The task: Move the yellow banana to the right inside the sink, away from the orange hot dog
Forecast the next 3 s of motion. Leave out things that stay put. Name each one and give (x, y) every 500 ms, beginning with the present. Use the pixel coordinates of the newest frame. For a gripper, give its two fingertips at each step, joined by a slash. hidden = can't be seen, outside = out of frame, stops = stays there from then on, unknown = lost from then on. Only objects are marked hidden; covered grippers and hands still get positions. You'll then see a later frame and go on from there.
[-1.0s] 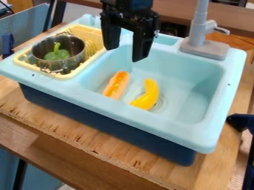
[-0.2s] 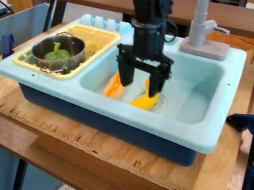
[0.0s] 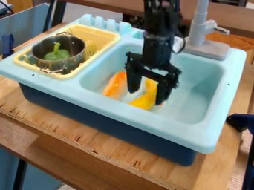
yellow banana: (148, 97) (146, 97) (150, 98) (162, 101) (173, 104) (167, 105) (165, 105)
black gripper: (133, 92)/(160, 104) (137, 96)/(157, 107) (147, 100)/(161, 108) (159, 102)/(174, 110) (170, 104)/(187, 112) (155, 110)/(181, 119) (146, 97)/(175, 109)

